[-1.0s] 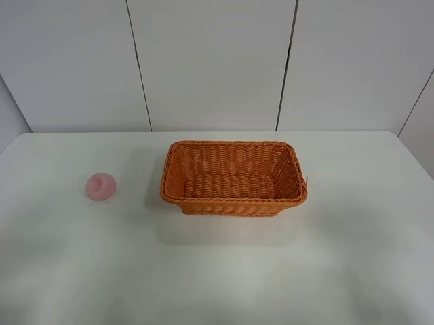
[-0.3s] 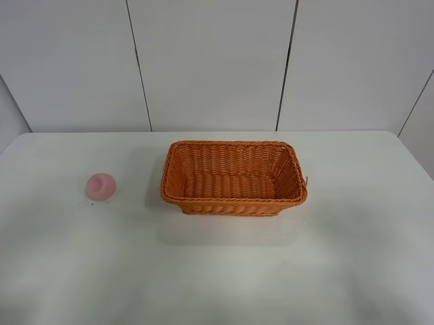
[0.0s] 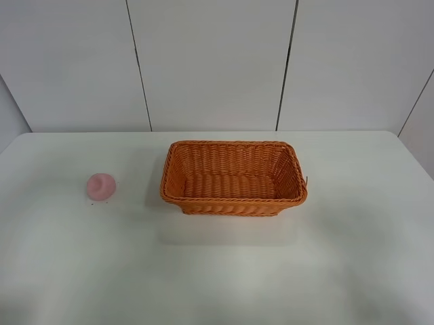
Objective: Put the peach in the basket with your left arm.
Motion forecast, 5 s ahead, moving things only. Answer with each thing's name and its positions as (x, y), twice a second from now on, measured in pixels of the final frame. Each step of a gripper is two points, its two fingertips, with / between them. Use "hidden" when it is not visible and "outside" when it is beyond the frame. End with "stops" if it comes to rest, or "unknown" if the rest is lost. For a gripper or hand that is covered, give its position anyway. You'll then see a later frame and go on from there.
pink peach: (101, 187) (101, 187) (101, 187) (101, 187) (99, 179) (102, 150) (158, 137) (218, 160) (226, 182) (230, 189) (231, 191)
black robot gripper: outside outside (80, 179)/(110, 181) (84, 186)/(112, 187) (88, 178)/(107, 181) (93, 146)/(106, 152) (150, 133)/(161, 140) (210, 155)/(225, 164) (211, 167)/(236, 179) (183, 136)/(218, 145) (122, 119)/(156, 124)

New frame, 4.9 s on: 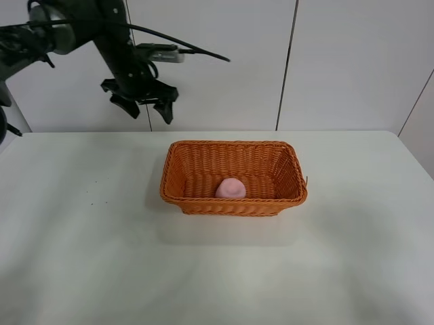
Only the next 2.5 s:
black robot gripper: (135, 118)/(169, 124) (80, 122)/(114, 123) (38, 115)/(79, 114) outside outside outside

